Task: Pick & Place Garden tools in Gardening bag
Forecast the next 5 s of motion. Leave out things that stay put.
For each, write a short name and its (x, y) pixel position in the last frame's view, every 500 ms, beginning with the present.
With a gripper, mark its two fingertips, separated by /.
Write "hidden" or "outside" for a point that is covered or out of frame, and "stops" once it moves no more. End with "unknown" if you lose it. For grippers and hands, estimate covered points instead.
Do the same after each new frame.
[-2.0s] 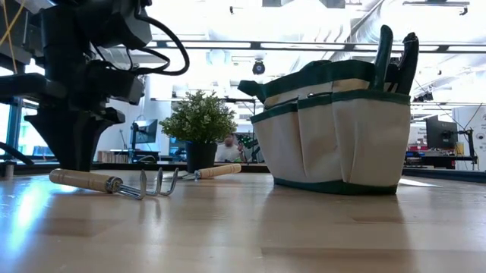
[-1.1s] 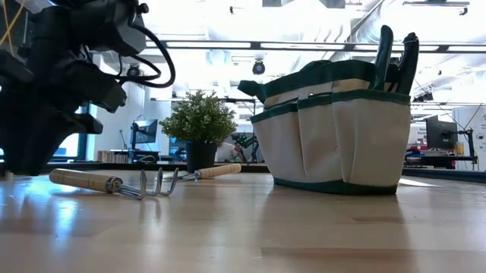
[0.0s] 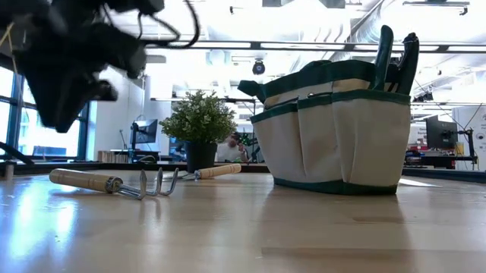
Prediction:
wooden-handled hand rake: (112, 183) (112, 183) (112, 183) (112, 183) (112, 183) (112, 183) (111, 183) (109, 183) (124, 168) hidden hidden
robot's left gripper: (60, 131)/(49, 126) (85, 126)/(69, 125) (84, 145)/(68, 146) (88, 156)/(71, 158) (83, 156)/(64, 157) (86, 156)/(68, 157) (80, 158)/(61, 159) (72, 190)/(51, 193) (89, 175)/(78, 178) (173, 19)/(168, 22) outside

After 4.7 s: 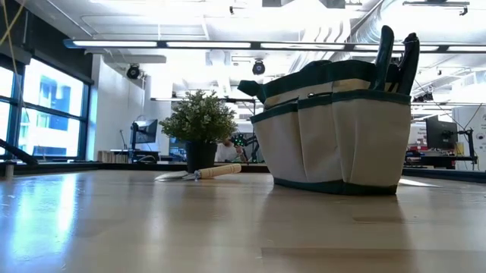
wooden-handled hand rake: hidden hidden hidden (328, 16) (321, 50) hidden (311, 58) hidden hidden hidden hidden
beige and green gardening bag: (333, 127) (333, 127) (333, 127) (333, 127) (332, 128) (319, 131) (307, 129) (305, 127) stops
robot's left gripper: outside outside outside (318, 47)/(314, 45) (291, 89)/(287, 88) (260, 126)/(258, 124) (255, 106)/(253, 105) (265, 77)/(264, 76) (253, 119)/(253, 119) (257, 116)/(259, 114) (254, 54)/(256, 46)

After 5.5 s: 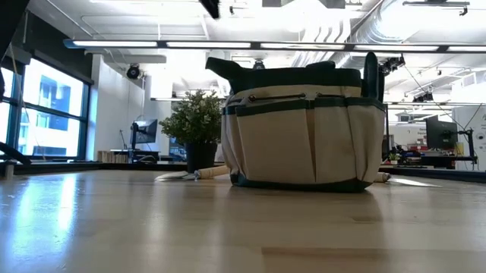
robot's left gripper: (215, 19)/(215, 7) (152, 18)/(146, 1) (133, 92)/(125, 93) (135, 95)/(128, 96) stops

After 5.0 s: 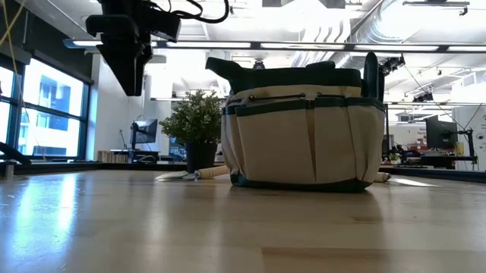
narrow wooden-handled trowel: hidden hidden hidden hidden hidden hidden hidden hidden hidden (405, 49) (322, 32)
robot's left gripper: (138, 95)/(131, 96) (125, 96)/(118, 96) (115, 96)/(107, 94) (113, 95)/(104, 93) (101, 88)/(84, 84) (99, 82)/(80, 80) (99, 82)/(81, 80) (99, 82)/(82, 80) (101, 81)/(84, 81) (114, 79)/(100, 81) (152, 59)/(140, 72)
robot's right gripper: outside outside outside outside outside outside outside outside outside (418, 91)/(420, 90) (334, 66)/(335, 63)

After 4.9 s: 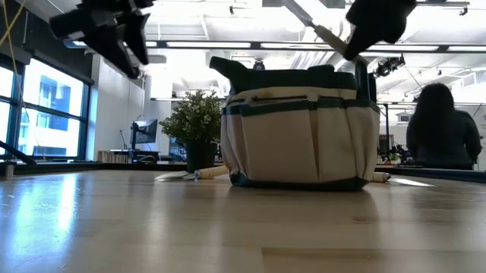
beige and green gardening bag: (300, 127) (301, 127) (301, 127) (301, 127) (301, 127) (301, 127) (301, 127) (311, 123) (321, 119) (331, 114) (331, 115)
narrow wooden-handled trowel: (322, 32) hidden hidden hidden (280, 34) (286, 52) (292, 70) (290, 56) (288, 41) (286, 27) hidden
robot's left gripper: (147, 64)/(135, 75) (162, 42)/(155, 59) (168, 37)/(165, 54) (162, 60)/(164, 75) (166, 98)/(168, 104) (171, 130)/(174, 132) (212, 133)/(219, 129) (233, 145)/(235, 136) (245, 126)/(243, 104) (250, 77)/(235, 31) outside
robot's right gripper: (342, 76)/(344, 74) (309, 9)/(310, 5) (296, 1)/outside (294, 18)/(293, 14) (295, 52)/(293, 48) (308, 82)/(305, 80) (306, 81)/(303, 78) (306, 77)/(303, 74) (306, 74)/(303, 70) (301, 55)/(299, 51) (301, 52)/(299, 48)

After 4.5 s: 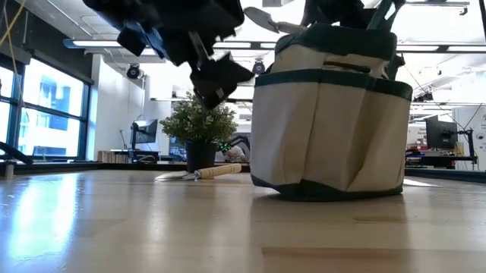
beige and green gardening bag: (331, 114) (331, 115) (331, 116) (330, 116) (330, 116) (330, 116) (330, 116) (330, 116) (326, 117) (319, 120) (315, 121)
narrow wooden-handled trowel: (286, 27) hidden hidden hidden hidden (434, 4) (445, 9) (443, 16) (426, 25) (400, 35) (390, 38)
robot's left gripper: (250, 77)/(235, 31) outside (219, 35)/(205, 10) (209, 75)/(204, 61) (200, 96)/(198, 88) (186, 120)/(186, 111) (187, 124)/(187, 114) (189, 124)/(188, 115) (187, 126)/(186, 117) stops
robot's right gripper: (301, 55)/(299, 51) (301, 52)/(299, 48) (335, 45)/(333, 43) outside outside outside outside outside outside outside outside

